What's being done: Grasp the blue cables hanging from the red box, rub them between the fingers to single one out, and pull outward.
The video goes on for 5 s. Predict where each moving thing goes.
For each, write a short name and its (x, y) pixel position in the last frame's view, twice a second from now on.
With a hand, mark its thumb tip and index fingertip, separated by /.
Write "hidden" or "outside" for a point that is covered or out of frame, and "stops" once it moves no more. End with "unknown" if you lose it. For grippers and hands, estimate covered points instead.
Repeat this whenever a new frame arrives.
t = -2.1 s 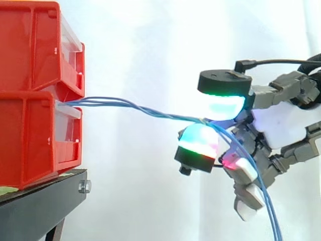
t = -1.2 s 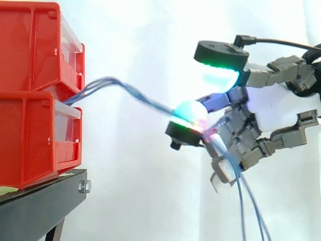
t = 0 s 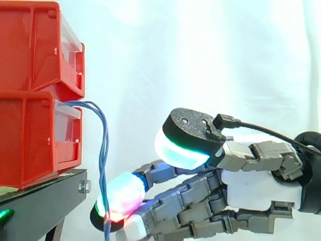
blue cable bundle: (103, 151) (102, 151) (104, 152) (105, 155) (116, 160) (146, 165) (167, 169) (174, 151) (181, 134) (189, 116) (193, 100)
five-fingered robot hand: (171, 150)/(115, 201) (154, 150)/(101, 190) (136, 179)/(87, 213) (123, 207)/(82, 236) (134, 213)/(103, 236) (169, 180)/(147, 225) (199, 171)/(186, 220) (202, 147)/(189, 194) (206, 123)/(192, 169) (210, 99)/(195, 143) (209, 81)/(199, 112)

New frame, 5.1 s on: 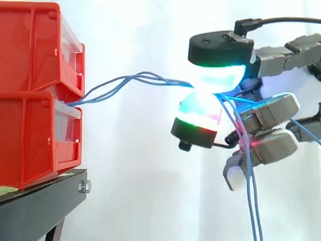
blue cable bundle: (193, 98) (198, 93) (196, 92) (191, 91) (187, 91) (191, 93) (193, 93) (188, 92) stops
five-fingered robot hand: (209, 78)/(200, 108) (218, 58)/(204, 99) (210, 58)/(201, 96) (209, 53)/(196, 91) (212, 35)/(196, 87) (214, 36)/(205, 84) (214, 46)/(210, 81) (231, 62)/(209, 83) (224, 38)/(211, 82) (223, 45)/(212, 80) (231, 53)/(213, 76)

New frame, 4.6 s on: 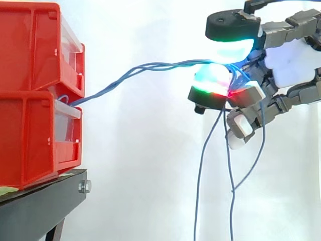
blue cable bundle: (187, 90) (189, 90) (191, 88) (190, 85) (190, 84) (188, 84) (186, 86) (189, 89) (190, 88) (188, 86) (190, 85)
five-fingered robot hand: (225, 52)/(213, 79) (234, 53)/(214, 75) (238, 59)/(213, 73) (239, 46)/(210, 69) (224, 23)/(209, 67) (217, 37)/(210, 66) (228, 47)/(208, 69) (231, 49)/(207, 68) (230, 44)/(209, 66) (229, 39)/(212, 64) (221, 31)/(213, 61)

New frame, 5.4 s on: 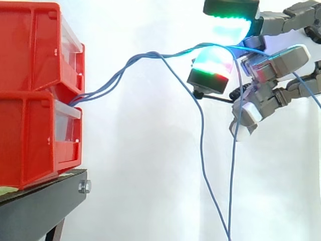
blue cable bundle: (191, 85) (190, 87) (191, 90) (193, 93) (194, 96) (196, 99) (200, 103) (202, 121) (204, 143) (206, 146) (203, 155)
five-fingered robot hand: (222, 31)/(213, 61) (214, 25)/(213, 62) (223, 21)/(216, 66) (229, 24)/(219, 68) (229, 31)/(220, 68) (228, 38)/(222, 69) (232, 43)/(226, 72) (254, 87)/(251, 116) (285, 143)/(286, 168) (307, 157)/(311, 175) (295, 138)/(295, 155)

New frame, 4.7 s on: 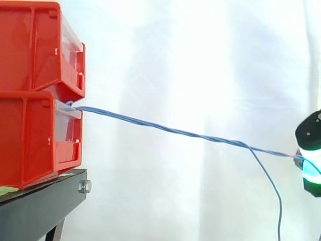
blue cable bundle: (207, 143) (201, 163) (193, 158) (186, 154) (186, 144) (188, 134) (189, 134) (190, 137) stops
five-fingered robot hand: (313, 155)/(319, 170) (283, 128)/(279, 146) (263, 115)/(252, 130) (244, 103)/(224, 115) (238, 83)/(219, 100) (236, 62)/(220, 86) (239, 64)/(222, 89) (242, 73)/(226, 97) (244, 77)/(227, 101) stops

